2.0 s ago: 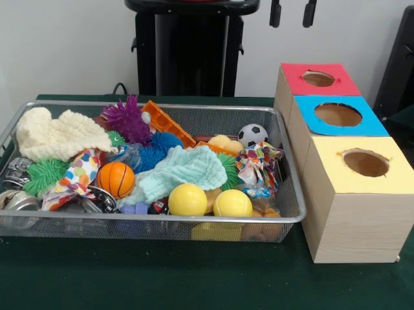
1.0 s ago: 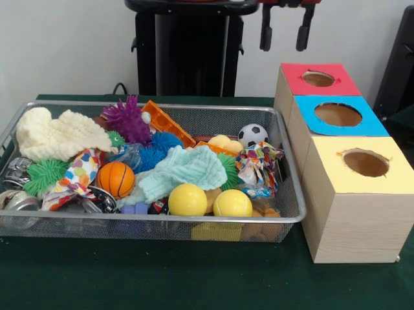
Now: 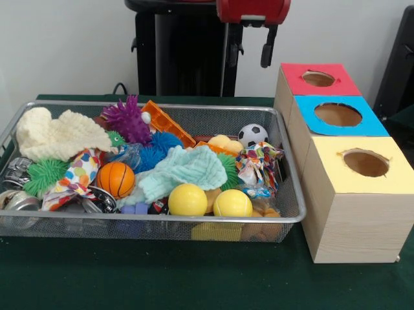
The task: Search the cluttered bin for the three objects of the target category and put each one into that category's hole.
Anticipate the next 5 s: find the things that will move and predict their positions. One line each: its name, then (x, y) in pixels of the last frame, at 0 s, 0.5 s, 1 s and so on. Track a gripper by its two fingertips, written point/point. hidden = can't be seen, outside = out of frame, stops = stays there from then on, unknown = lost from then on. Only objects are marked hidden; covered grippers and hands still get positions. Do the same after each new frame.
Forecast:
robot gripper: (232, 65)/(265, 66) (226, 86)/(258, 86) (223, 109)/(254, 109) (216, 123)/(247, 123) (207, 128)/(236, 129) (202, 129)/(231, 128) (207, 129)/(234, 127) (219, 130)/(244, 128) (218, 130)/(243, 128) (217, 130)/(243, 129) (215, 134)/(241, 131)

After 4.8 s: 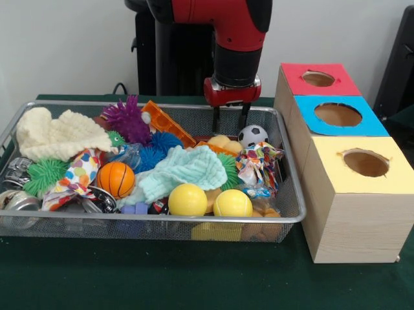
robot gripper: (215, 134)/(241, 130) (215, 135)/(242, 133) (224, 140)/(251, 137) (224, 145)/(251, 142) (218, 149)/(246, 146) (212, 151)/(239, 148) (214, 151)/(241, 148) (214, 147)/(240, 143) (213, 145)/(239, 140) (213, 146)/(238, 141) (213, 149)/(238, 144)

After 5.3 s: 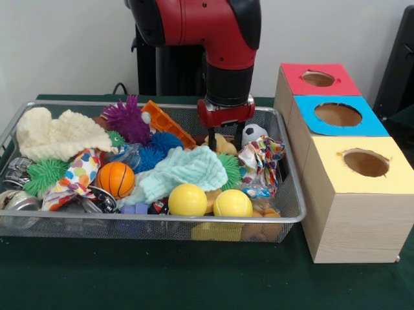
yellow plush duck: (221, 145) (224, 145) (228, 144) (230, 138) (237, 111) (247, 74) (260, 53) (277, 44) (314, 34) (320, 32) (310, 40)
robot gripper: (212, 152)/(237, 149) (213, 155)/(238, 151) (221, 153)/(237, 151) (223, 149)/(238, 146) (229, 125)/(244, 123) (238, 89)/(255, 88) (250, 71)/(269, 70) (266, 63)/(285, 61) (306, 52)/(323, 50) (312, 50)/(329, 47) (303, 57)/(319, 55)

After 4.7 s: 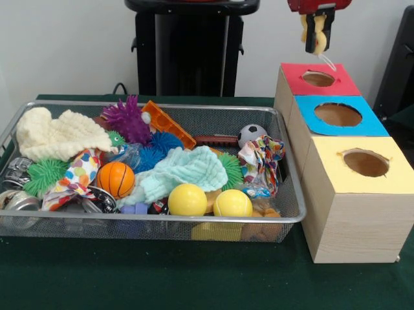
yellow plush duck: (316, 34) (306, 43) (301, 49) (305, 46) (312, 44) (314, 47) (312, 52) (311, 56) (310, 45) (316, 31) (321, 32)
robot gripper: (309, 52)/(325, 50) (299, 60)/(314, 58) (295, 64)/(310, 62) (299, 60)/(313, 59) (307, 59)/(320, 57) (307, 62)/(321, 60) (305, 67)/(319, 65) (303, 69)/(318, 67) (302, 58)/(317, 56) (307, 45)/(322, 43) (311, 46)/(327, 45)

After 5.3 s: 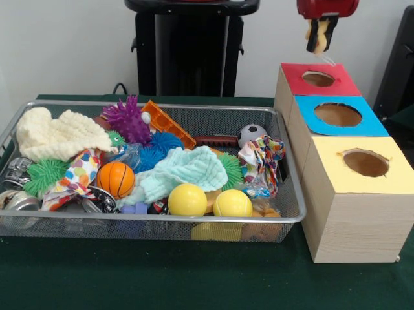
yellow plush duck: (319, 36) (314, 56) (314, 65) (319, 71) (321, 79) (321, 87) (320, 90) (320, 89) (318, 71) (317, 57) (317, 57)
robot gripper: (310, 51)/(325, 50) (305, 70)/(320, 69) (306, 79)/(322, 77) (311, 85)/(326, 83) (314, 92)/(330, 90) (313, 99)/(329, 97) (307, 101)/(331, 100) (307, 101)/(331, 99) (306, 83)/(329, 84) (303, 70)/(328, 73) (303, 71)/(328, 73)

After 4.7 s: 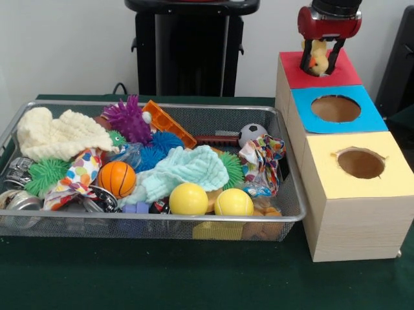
yellow plush duck: (317, 57) (317, 57) (316, 59) (315, 60) (316, 59) (317, 57) (318, 55) (319, 55) (318, 77) hidden hidden
robot gripper: (303, 70)/(328, 73) (303, 71)/(328, 74) (303, 73)/(327, 75) (302, 74)/(327, 76) (305, 73)/(325, 74) (309, 70)/(323, 70) (310, 69)/(324, 68) (312, 68)/(326, 67) (314, 67)/(338, 65) (315, 66)/(342, 64) (304, 69)/(332, 68)

